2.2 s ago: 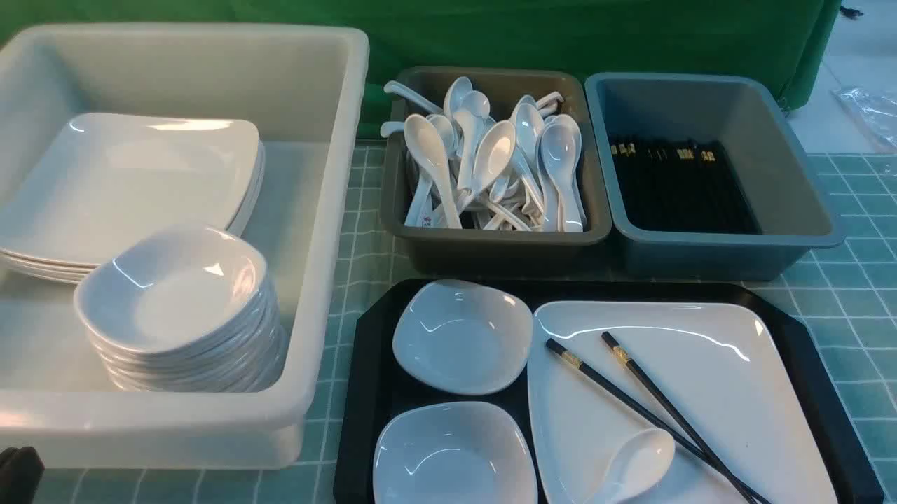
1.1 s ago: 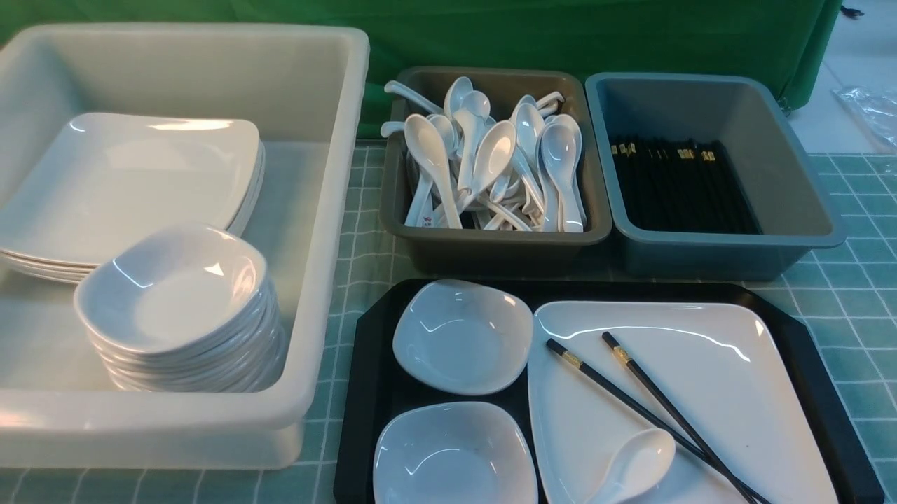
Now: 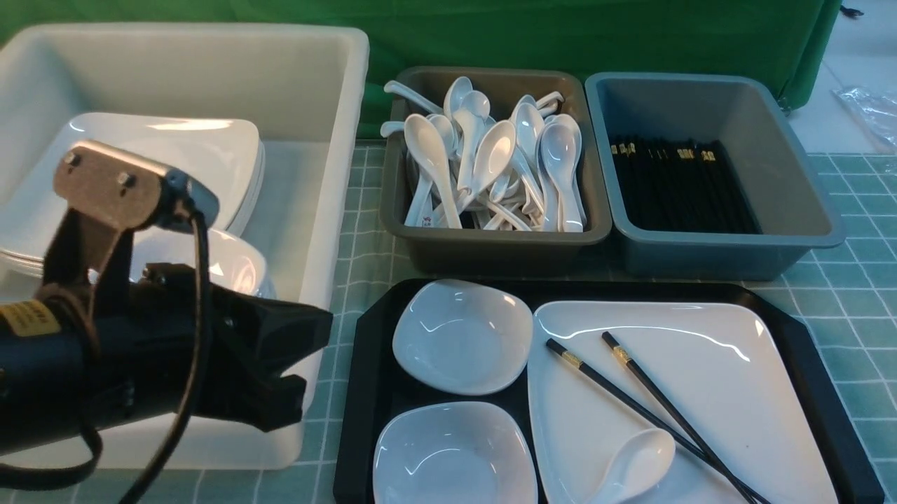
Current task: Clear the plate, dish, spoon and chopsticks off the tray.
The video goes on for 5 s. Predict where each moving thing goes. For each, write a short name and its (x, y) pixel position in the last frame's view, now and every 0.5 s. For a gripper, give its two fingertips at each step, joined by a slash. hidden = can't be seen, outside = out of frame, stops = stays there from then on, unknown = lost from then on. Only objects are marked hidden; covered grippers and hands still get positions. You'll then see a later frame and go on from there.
black chopstick with gold band: (660, 424) (660, 424) (660, 424) (660, 424) (663, 424) (681, 388) (720, 221) (699, 111) (671, 186) stops
black chopstick with gold band: (681, 420) (681, 420) (681, 420) (681, 420) (682, 421) (693, 392) (729, 224) (708, 118) (691, 189) stops
robot's left gripper: (315, 323)/(316, 324) (299, 314)/(300, 315) (286, 314)/(288, 316) (258, 315)/(260, 317) (258, 314)/(260, 316) (258, 314)/(260, 316) (250, 280)/(252, 281) (250, 280)/(252, 281) (248, 283)/(250, 285) (254, 313)/(256, 315) (268, 334)/(270, 336)
robot's right gripper: outside outside (740, 386)/(768, 373) (620, 386)/(672, 359) (615, 400)/(655, 376) (637, 399)/(648, 390) (691, 189)/(706, 184) (687, 23)/(701, 26) (704, 61)/(742, 64) (791, 150)/(802, 147) outside/(701, 463)

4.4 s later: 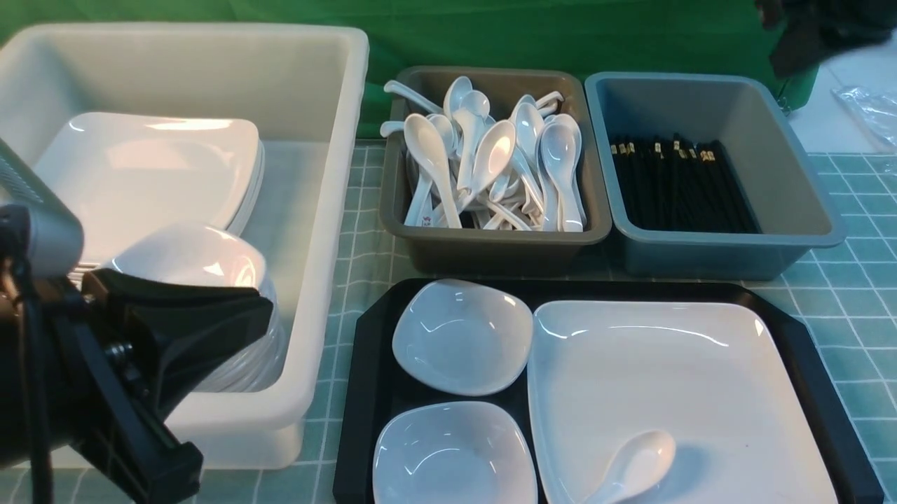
white soup spoon: (626, 475) (626, 475) (626, 475) (616, 477) (575, 441) (583, 236) (572, 116) (569, 157) stops
robot's left gripper: (253, 311)/(255, 312) (264, 332)/(266, 334) (279, 360)/(281, 362) (281, 362)/(282, 364) (281, 362)/(282, 364) (278, 339)/(280, 341) (279, 338)/(281, 340) (279, 338)/(281, 340) (326, 405)/(327, 407) (328, 362)/(330, 364) (325, 363)/(327, 365)
robot's right gripper: (783, 73)/(790, 72) (729, 451)/(740, 425) outside/(623, 464) outside/(586, 456) (591, 485)/(588, 469) (549, 192)/(560, 183) (544, 119)/(573, 122) (583, 98)/(612, 92) (764, 232)/(766, 231) outside/(617, 498) outside/(588, 495)

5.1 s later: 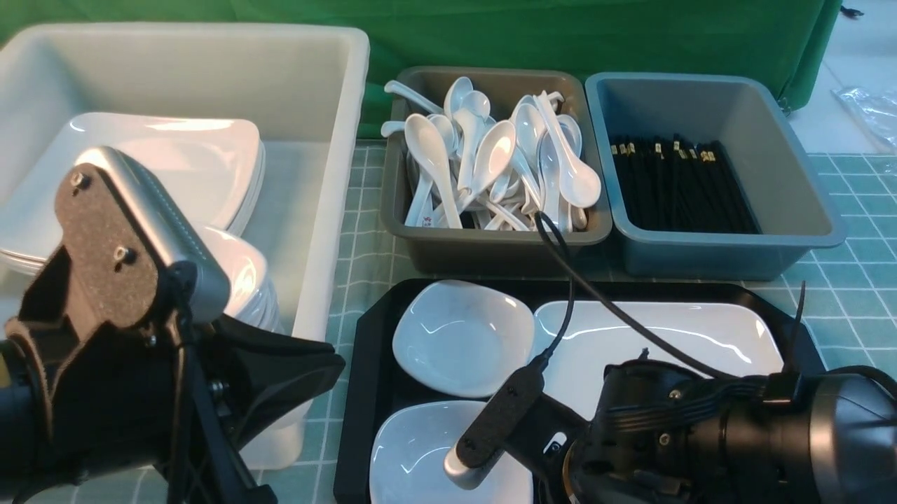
white square plate: (673, 416) (667, 338) (662, 260) (500, 178) (104, 90) (105, 137) (107, 147) (109, 156) (118, 172) (126, 185) (126, 185)
robot's left gripper: (325, 364)/(327, 366) (316, 364)/(318, 367) (289, 354)/(291, 356) (33, 358)/(35, 360) outside outside outside outside outside outside outside
robot's right gripper: outside/(585, 495) outside/(600, 498) (652, 388)/(658, 380) (377, 109)/(379, 97) (133, 153)/(129, 143) (145, 198)/(142, 190) (148, 187)/(145, 180) (150, 196)/(147, 186) (151, 199)/(145, 169) (148, 188)/(151, 157) (288, 97)/(294, 85)

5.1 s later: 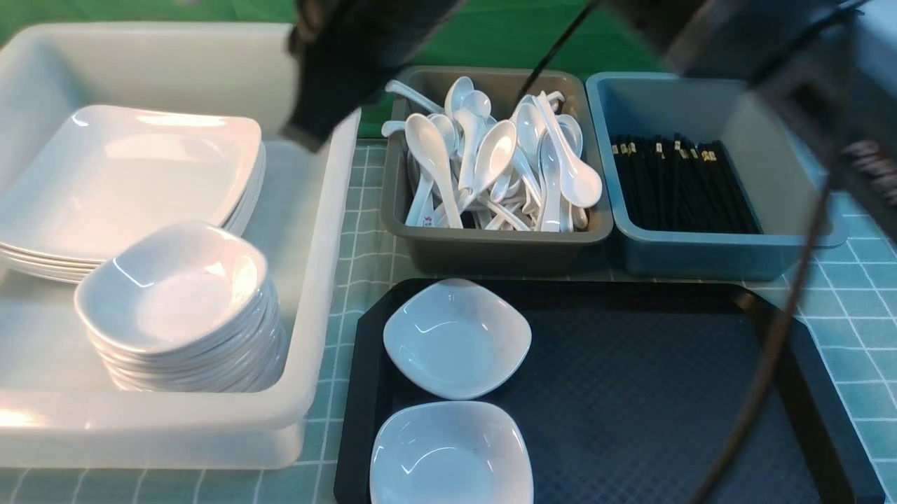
small white dish: (451, 462) (451, 462) (451, 462) (451, 462) (467, 432) (463, 383) (340, 340) (217, 297) (168, 280) hidden hidden
robot's left gripper: outside (299, 455)/(300, 457) outside (495, 486)/outside outside (447, 393)/(449, 396) (182, 274)/(184, 277) (171, 292)/(216, 341) (457, 402)/(459, 405) (508, 359)/(533, 404) (488, 359)/(503, 387)
robot's right gripper: (319, 89)/(322, 82) (685, 157)/(687, 155) outside outside outside outside outside outside outside outside outside

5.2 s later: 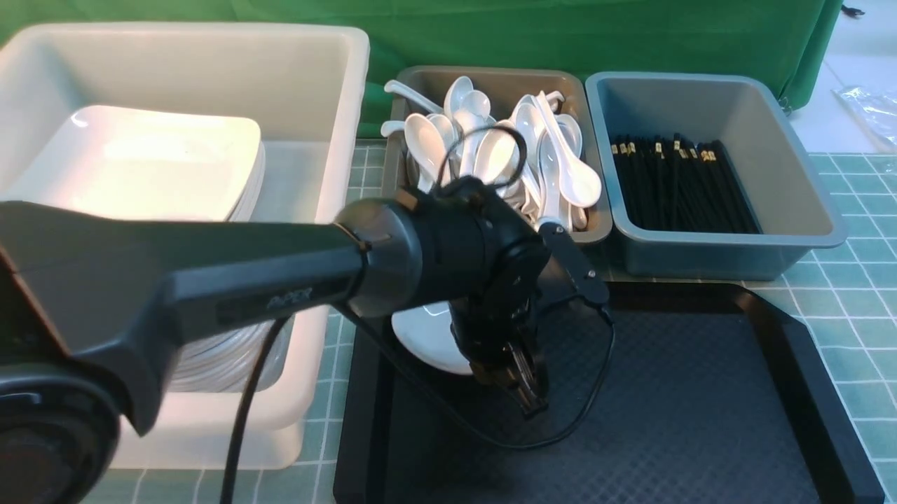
small white dish: (464, 319) (434, 290) (258, 199) (159, 248) (164, 267) (165, 274) stops
robot's left gripper: (499, 365)/(505, 376) (555, 333)/(556, 336) (217, 231)/(219, 235) (172, 267)/(177, 274) (215, 265)/(268, 305) (226, 298)/(227, 299) (228, 372)/(230, 373) (228, 383)/(230, 384) (228, 382)/(229, 383) (227, 382)/(229, 383) (215, 358)/(217, 359)

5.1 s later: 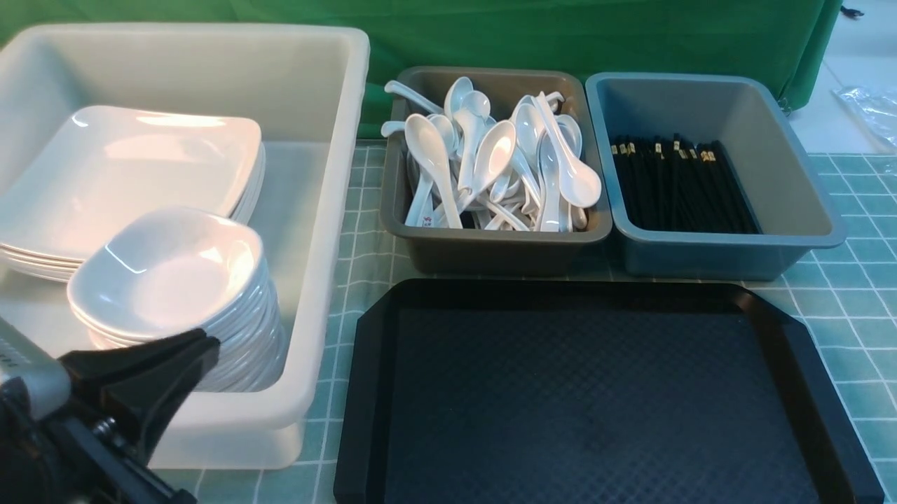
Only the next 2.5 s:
robot's left gripper: (208, 349)/(210, 350) (10, 379)/(12, 379) (9, 462)/(12, 462) stops

